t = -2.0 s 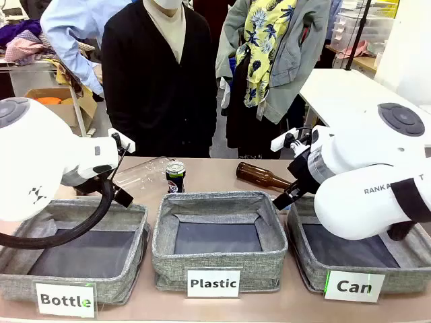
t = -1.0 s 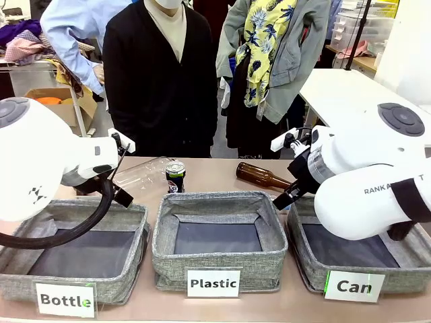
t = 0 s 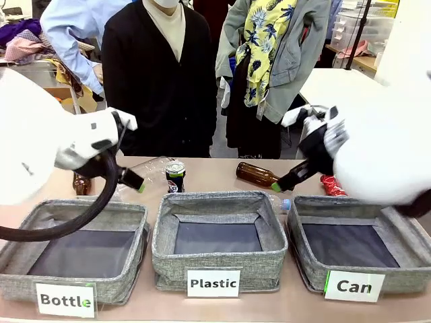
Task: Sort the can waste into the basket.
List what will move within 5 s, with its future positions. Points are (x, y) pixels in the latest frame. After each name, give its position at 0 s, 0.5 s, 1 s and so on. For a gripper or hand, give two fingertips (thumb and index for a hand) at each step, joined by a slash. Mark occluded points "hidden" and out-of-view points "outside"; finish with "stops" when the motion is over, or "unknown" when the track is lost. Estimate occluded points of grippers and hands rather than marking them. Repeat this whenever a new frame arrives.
brown glass bottle: (82, 179) (82, 179) (82, 179) (82, 179) (82, 179) (81, 177) (80, 167) (80, 195) (103, 237) (119, 248) (119, 248)
human hand: outside outside outside outside (151, 133)/(151, 142) (98, 165)/(88, 173) (94, 161)/(79, 166) (95, 184)/(75, 197) (117, 225)/(98, 246) (136, 212)/(125, 230) (162, 124)/(163, 131)
robot's left gripper: (141, 190)/(115, 179) (94, 124)/(87, 133) outside outside outside outside outside outside outside outside outside
robot's right gripper: (299, 174)/(276, 186) (353, 156)/(345, 148) outside outside outside (400, 151)/(373, 136) (380, 146)/(349, 139) (369, 154)/(336, 149) (354, 176)/(323, 171) (349, 187)/(320, 182) (342, 195)/(313, 188)

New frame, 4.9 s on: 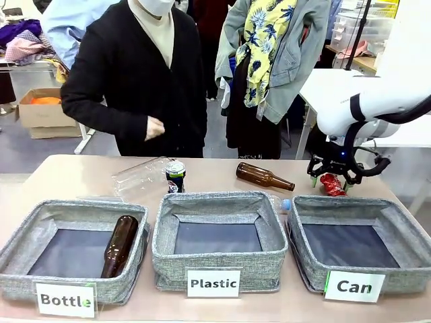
crushed red can: (334, 187) (325, 187) (327, 187) (325, 187) (329, 187) (330, 183) (352, 166) (376, 164) (380, 205) (362, 236) (358, 242)
small plastic bottle with blue cap: (263, 201) (263, 201) (263, 201) (263, 201) (263, 201) (263, 201) (263, 201) (263, 201) (263, 195) (263, 156) (232, 193)
human hand: (162, 124)/(163, 131) outside outside outside outside (180, 138)/(178, 143) (212, 159)/(209, 165) (249, 182)/(246, 188) (253, 183)/(247, 189) (257, 147)/(248, 158) (225, 179)/(210, 191)
robot's right gripper: (343, 193)/(314, 187) (342, 196)/(313, 189) (343, 196)/(314, 189) (338, 197)/(318, 193) (333, 198)/(322, 196) (332, 196)/(324, 194) (354, 153)/(345, 152) (373, 170)/(367, 173) (375, 202)/(379, 210) (369, 194)/(384, 210) (367, 186)/(392, 213)

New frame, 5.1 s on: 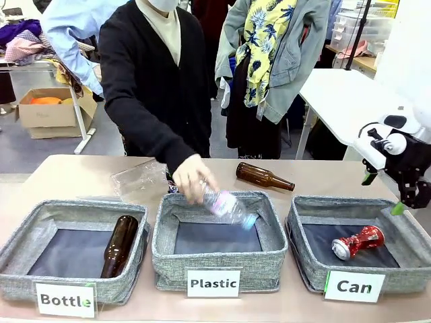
small plastic bottle with blue cap: (224, 205) (210, 239) (213, 233) stops
large clear plastic bottle: (142, 177) (142, 177) (142, 177) (142, 177) (142, 177) (142, 177) (142, 177) (142, 177) (142, 177) (148, 165) (179, 124)
human hand: (218, 189)/(201, 201) (205, 230)/(188, 238) (163, 103)/(162, 109) outside outside outside outside (162, 133)/(160, 139) (154, 164)/(145, 175) (149, 166)/(139, 177) (178, 121)/(168, 136)
robot's left gripper: outside outside outside outside outside outside outside (69, 190)/(55, 205) (86, 188)/(73, 198) (90, 163)/(85, 169) (9, 148)/(22, 155)
robot's right gripper: (366, 186)/(392, 213) (375, 182)/(397, 194) (376, 167)/(392, 148) (368, 149)/(375, 117) (368, 156)/(377, 126) stops

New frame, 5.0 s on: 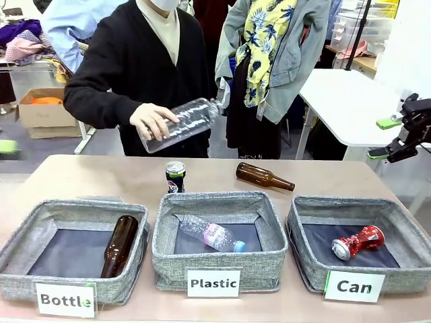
brown glass bottle: (263, 177) (263, 177) (263, 177) (263, 177) (263, 177) (263, 177) (263, 177) (263, 177) (263, 177) (258, 169) (245, 149)
small plastic bottle with blue cap: (212, 234) (212, 234) (213, 232) (216, 227) (218, 223) stops
large clear plastic bottle: (179, 124) (208, 199) (219, 231) (219, 234) (219, 238) stops
human hand: (178, 121)/(168, 136) (200, 186)/(194, 205) outside outside outside outside outside outside outside (245, 151)/(243, 158) (238, 135)/(235, 143)
robot's left gripper: (9, 148)/(22, 155) outside outside outside outside (86, 167)/(79, 152) (113, 169)/(106, 149) (118, 178)/(117, 158) (139, 178)/(142, 158) (85, 172)/(97, 148) (60, 179)/(72, 150)

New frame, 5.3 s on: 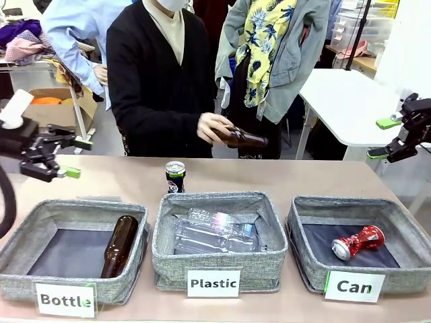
brown glass bottle: (238, 137) (189, 172) (141, 208) (92, 243) stops
human hand: (233, 126)/(230, 135) (193, 148)/(187, 158) (152, 170)/(144, 181) (112, 192)/(101, 204) (173, 155)/(170, 161) outside outside outside outside outside outside
robot's left gripper: (83, 174)/(95, 147) outside outside outside (49, 154)/(64, 133) (124, 184)/(134, 165) (140, 186)/(152, 169) (149, 185)/(157, 168) (164, 183)/(169, 167) (176, 190)/(180, 174) (179, 188)/(182, 177)

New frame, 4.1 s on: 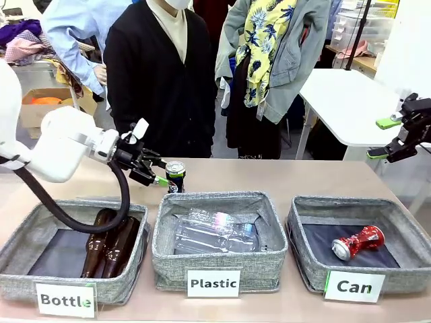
black and green soda can: (176, 179) (176, 178) (177, 178) (175, 176) (171, 171) (132, 172) (92, 190) (112, 191) (184, 189) (271, 198) (341, 203)
robot's left gripper: (168, 185)/(172, 169) (176, 190)/(181, 174) (180, 186)/(182, 179) (182, 187)/(184, 180) (181, 185)/(183, 178) (139, 170)/(144, 163) (85, 207)/(94, 199) (92, 206)/(100, 198) (237, 181)/(240, 173) (311, 203)/(308, 196) (348, 215)/(344, 205)
robot's right gripper: (369, 155)/(377, 125) (369, 155)/(377, 125) (369, 155)/(377, 125) (369, 155)/(377, 125) (369, 155)/(377, 125) (369, 155)/(378, 125) (369, 155)/(378, 125) (371, 154)/(379, 125) outside outside outside

